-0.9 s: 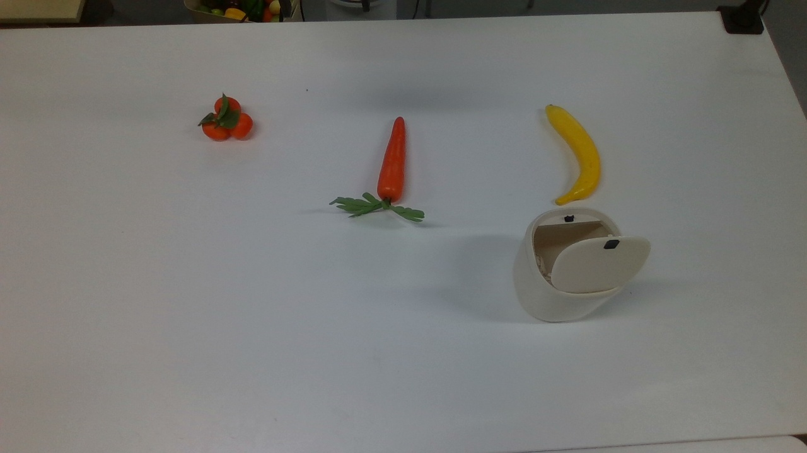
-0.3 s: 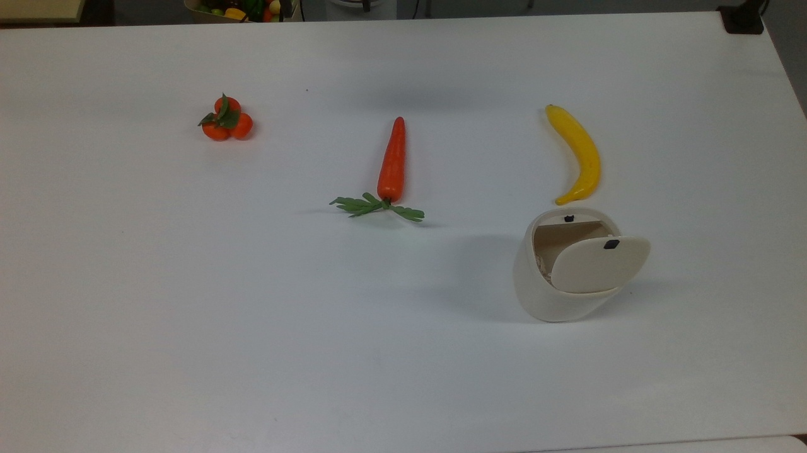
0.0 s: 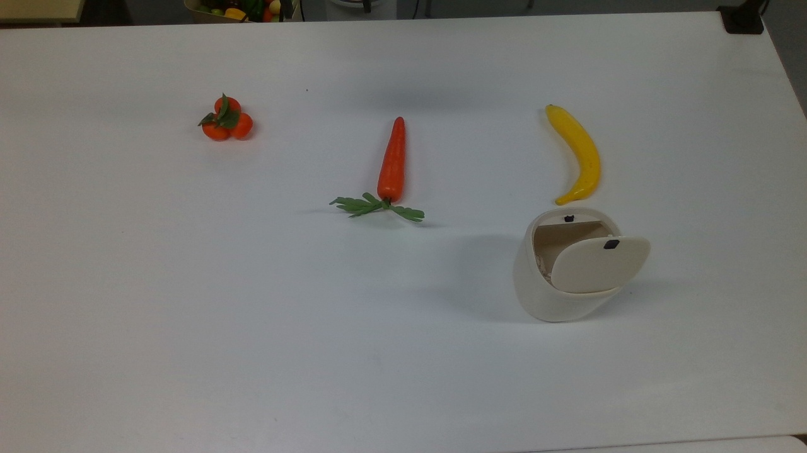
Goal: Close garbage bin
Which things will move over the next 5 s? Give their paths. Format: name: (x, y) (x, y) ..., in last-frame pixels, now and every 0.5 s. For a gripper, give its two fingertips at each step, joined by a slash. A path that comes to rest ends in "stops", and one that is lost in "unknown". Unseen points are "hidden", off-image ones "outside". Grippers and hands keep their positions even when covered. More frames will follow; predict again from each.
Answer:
gripper: (294, 17)/(365, 12) (326, 44)/(363, 41) (354, 50)/(359, 49) (372, 88)/(373, 88) (432, 137)/(432, 137) (529, 188)/(530, 187) (589, 233)/(589, 232) (603, 261)/(604, 260) (607, 259)/(607, 259) (602, 240)/(602, 240) (569, 239)/(570, 238)

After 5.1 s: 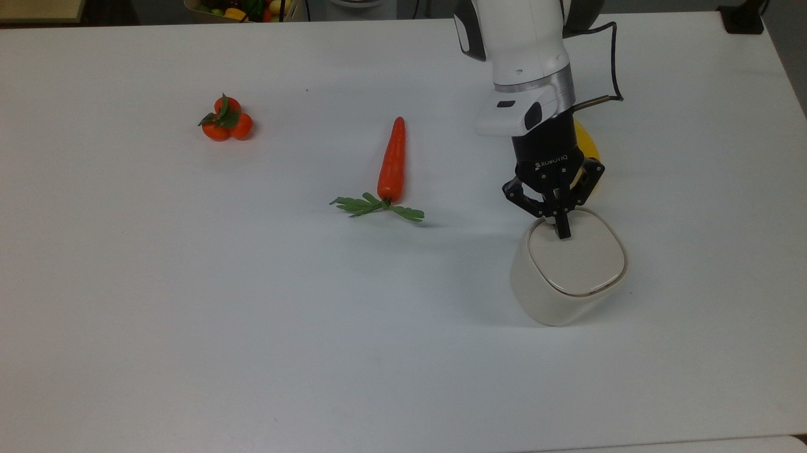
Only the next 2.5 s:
gripper: (567, 238)/(568, 238) (566, 238)/(567, 238) (549, 216)/(550, 215) (494, 140)/(506, 138) (410, 15)/(476, 4) outside

